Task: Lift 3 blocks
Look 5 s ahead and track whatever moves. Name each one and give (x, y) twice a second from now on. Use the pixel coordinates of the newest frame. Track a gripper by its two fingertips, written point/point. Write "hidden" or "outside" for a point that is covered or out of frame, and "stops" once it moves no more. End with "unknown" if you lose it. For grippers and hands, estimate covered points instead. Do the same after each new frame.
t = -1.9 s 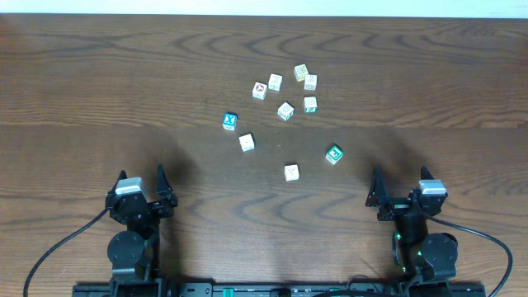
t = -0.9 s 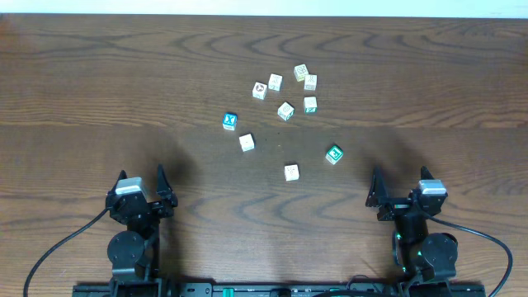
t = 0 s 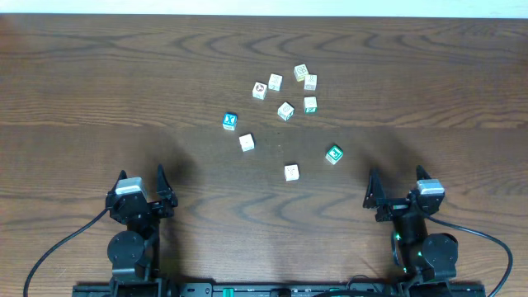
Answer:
robot's right gripper: (372, 169)/(414, 167) (341, 190)/(374, 171) (336, 200)/(367, 180) (344, 183)/(380, 174) (347, 170)/(386, 173) (337, 140)/(373, 134) (326, 155)/(350, 146) (328, 155)/(342, 150) (329, 162)/(345, 156) (329, 162)/(345, 156) (323, 163)/(342, 152)

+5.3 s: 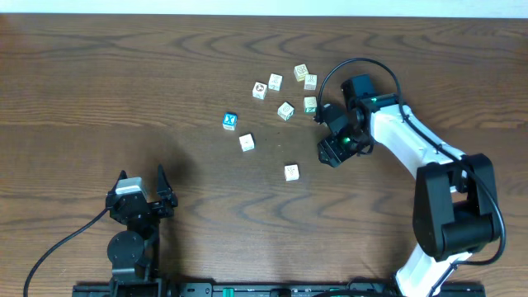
robot's right gripper: (321, 160)/(339, 148) (327, 158)/(334, 154) (324, 162)/(333, 160) (308, 175)/(320, 172) (309, 170)/(326, 169) (303, 166)/(328, 164) (297, 144)/(328, 140) (304, 121)/(334, 118) (300, 103)/(327, 100) (302, 106)/(321, 104) (307, 106)/(317, 105)

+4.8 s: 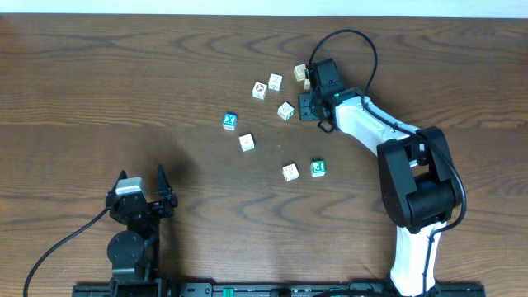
green letter block: (318, 168) (318, 168) (318, 168) (318, 168) (318, 168) (316, 168) (311, 170) (308, 170) stops
robot's right gripper: (305, 105)/(318, 104) (310, 110)/(318, 109) (327, 118)/(337, 117) (339, 155)/(349, 154) (336, 174)/(345, 174) (325, 170)/(336, 170) (320, 173)/(335, 172) (318, 170)/(337, 169) (314, 157)/(336, 156) (337, 148)/(347, 149) (348, 160)/(348, 160)

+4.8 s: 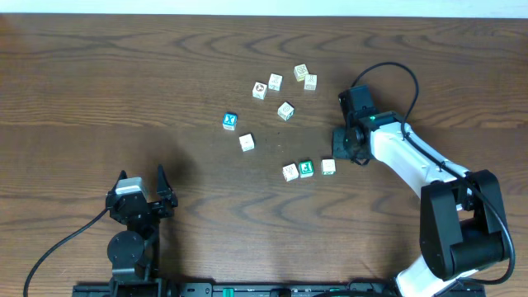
green letter block: (306, 169) (306, 169) (306, 169) (306, 169) (304, 170) (300, 171) (297, 172) stops
white block with green side: (328, 167) (325, 167) (322, 168) (320, 168) (316, 169) (312, 170) (309, 171) (308, 172) hidden hidden hidden
robot's right gripper: (347, 149)/(348, 149) (345, 163)/(345, 163) (330, 168)/(330, 168) (327, 164)/(327, 164) (325, 163)/(325, 163) (319, 166)/(319, 166) (317, 173)/(317, 173) (330, 182)/(330, 182) (323, 186)/(323, 186) (318, 187)/(318, 187) (312, 186)/(312, 186)

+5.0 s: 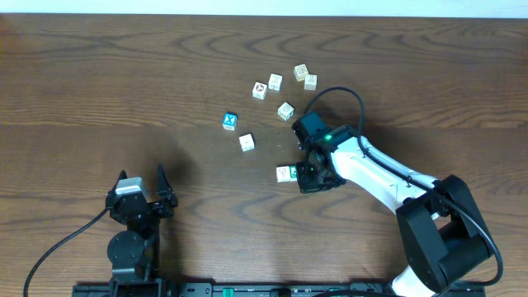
robot's right gripper: (312, 186)/(312, 186) (310, 184)/(310, 184) (309, 184)/(309, 184) (308, 183)/(308, 183) (312, 191)/(312, 191) (339, 199)/(339, 199) (343, 188)/(343, 188) (332, 172)/(332, 172) (322, 174)/(322, 174) (315, 178)/(315, 178) (316, 179)/(316, 179)

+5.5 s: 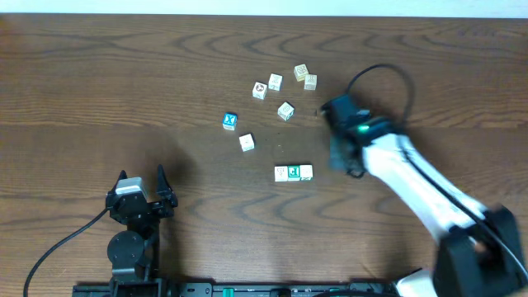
robot's left gripper: (127, 170)/(161, 166) (129, 169)/(163, 166) (104, 191)/(149, 191) (88, 228)/(139, 230) (148, 166)/(171, 167) (139, 200)/(163, 202) (168, 204)/(173, 204) (187, 191)/(188, 191) (197, 170)/(198, 170) (234, 170)/(235, 171) (249, 172)/(250, 173)
robot's right gripper: (352, 157)/(352, 157) (383, 145)/(384, 145) (391, 157)/(391, 157) (411, 178)/(411, 178) (400, 176)/(400, 176) (402, 186)/(402, 186) (391, 203)/(391, 203) (367, 203)/(367, 203) (347, 191)/(347, 191) (339, 183)/(339, 183) (331, 174)/(331, 174)

